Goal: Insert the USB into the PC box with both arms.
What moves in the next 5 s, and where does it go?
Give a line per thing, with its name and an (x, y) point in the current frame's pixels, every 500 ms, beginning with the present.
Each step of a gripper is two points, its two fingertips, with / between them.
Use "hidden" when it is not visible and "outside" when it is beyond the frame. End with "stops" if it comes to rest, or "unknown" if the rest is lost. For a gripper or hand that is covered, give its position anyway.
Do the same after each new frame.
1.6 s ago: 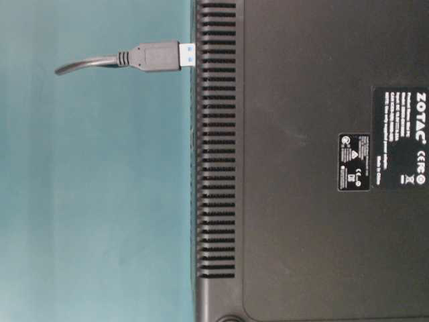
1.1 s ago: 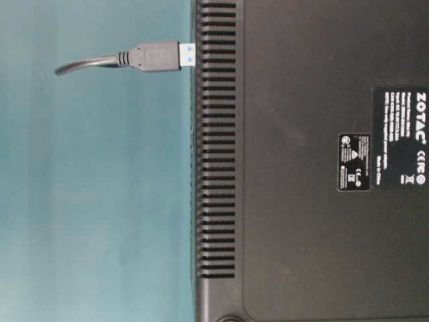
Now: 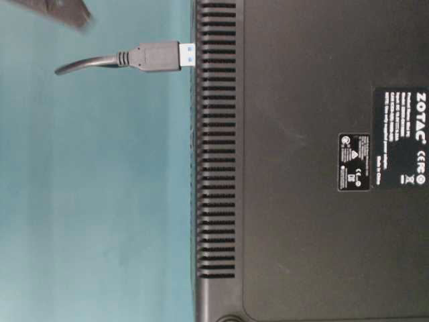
black USB cable plug: (158, 57) (158, 57) (158, 57) (158, 57) (158, 57) (127, 72) (131, 117) (151, 140) (154, 141) (155, 147) (155, 143)
black robot gripper: (86, 21)/(88, 28) (109, 37)/(113, 46) (132, 52)/(137, 63) (150, 59)/(153, 69) (161, 60)/(161, 66) (130, 74)/(129, 79) (133, 118)/(132, 121) (155, 140)/(153, 142) (159, 141)/(157, 143) (160, 149)/(158, 151) (161, 144)/(159, 146)

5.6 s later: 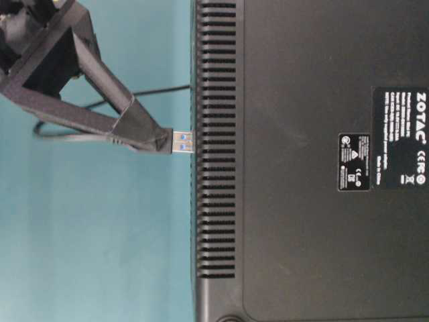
black robot gripper: (165, 141)/(163, 144) (172, 140)/(170, 143) (178, 139)/(176, 142) (180, 138)/(176, 141) (178, 124)/(173, 129) (157, 124)/(156, 127) (126, 135)/(133, 135) (118, 150)/(126, 146) (118, 153)/(126, 147) (119, 156)/(126, 150) (122, 159)/(129, 152)

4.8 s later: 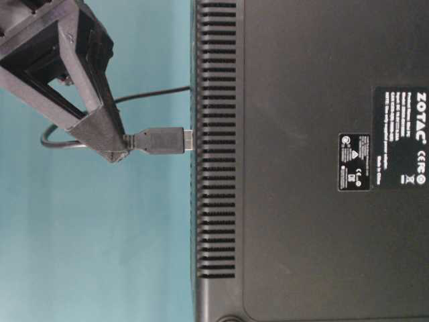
black robot gripper: (120, 158)/(127, 152) (124, 160)/(131, 154) (127, 162)/(134, 155) (131, 162)/(138, 156) (136, 162)/(142, 156) (139, 163)/(146, 157) (172, 143)/(169, 143) (174, 120)/(171, 120) (141, 78)/(148, 74) (115, 29)/(120, 26) outside

